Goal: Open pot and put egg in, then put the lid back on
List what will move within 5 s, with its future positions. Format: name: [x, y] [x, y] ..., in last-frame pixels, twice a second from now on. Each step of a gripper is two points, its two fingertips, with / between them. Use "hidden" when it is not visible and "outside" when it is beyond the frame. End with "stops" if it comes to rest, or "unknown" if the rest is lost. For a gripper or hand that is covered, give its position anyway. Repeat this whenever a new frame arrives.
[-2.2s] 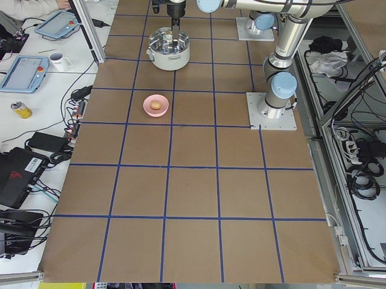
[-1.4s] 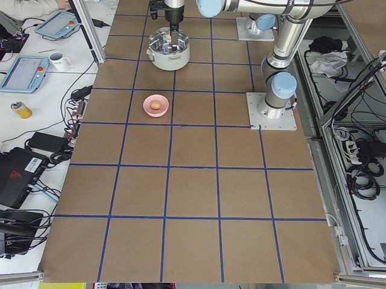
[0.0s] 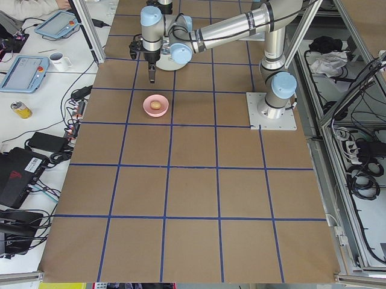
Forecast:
glass pot lid: [169, 40] [168, 38] [168, 36] [168, 26] [168, 7] [168, 2] stops
robot's left gripper: [153, 83]/[153, 71] [152, 96]/[153, 83] [150, 106]/[152, 93] [152, 110]/[153, 97] [156, 111]/[156, 99] [158, 112]/[159, 101] [158, 113]/[158, 102] [157, 113]/[157, 103] stops
robot's right gripper: [167, 39]/[167, 30] [169, 42]/[170, 34] [170, 41]/[170, 36] [169, 24]/[170, 20] [169, 5]/[169, 1] outside stops

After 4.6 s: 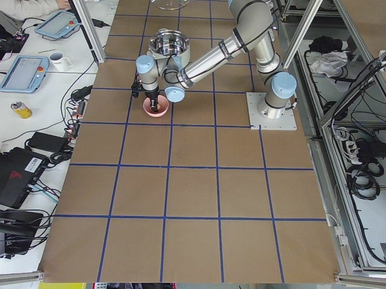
brown egg: [156, 107] [155, 106] [155, 93] [156, 70] [160, 62] [164, 54] [168, 46] [167, 47] stops
robot's left gripper: [156, 112]/[157, 105] [156, 111]/[156, 105] [154, 105]/[154, 99] [157, 74]/[158, 68] [163, 46]/[165, 40] [166, 44]/[167, 39] [168, 50]/[169, 45] [169, 54]/[170, 49] stops

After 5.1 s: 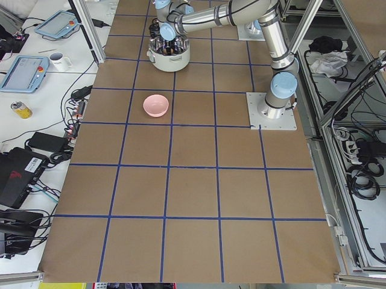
glass pot lid: hidden hidden hidden hidden hidden hidden hidden [169, 13] [168, 23] [167, 33] [167, 37]
robot's left gripper: [169, 55]/[169, 50] [169, 55]/[169, 50] [169, 56]/[169, 50] [169, 56]/[169, 48] [167, 52]/[167, 43] [163, 40]/[164, 29] [157, 40]/[159, 28] [159, 47]/[160, 34] [163, 51]/[165, 38] [170, 51]/[171, 39] [173, 47]/[173, 36]
robot's right gripper: outside outside outside outside outside outside outside [170, 10]/[169, 6] [169, 26]/[169, 21] [169, 34]/[168, 30] [169, 38]/[168, 34]

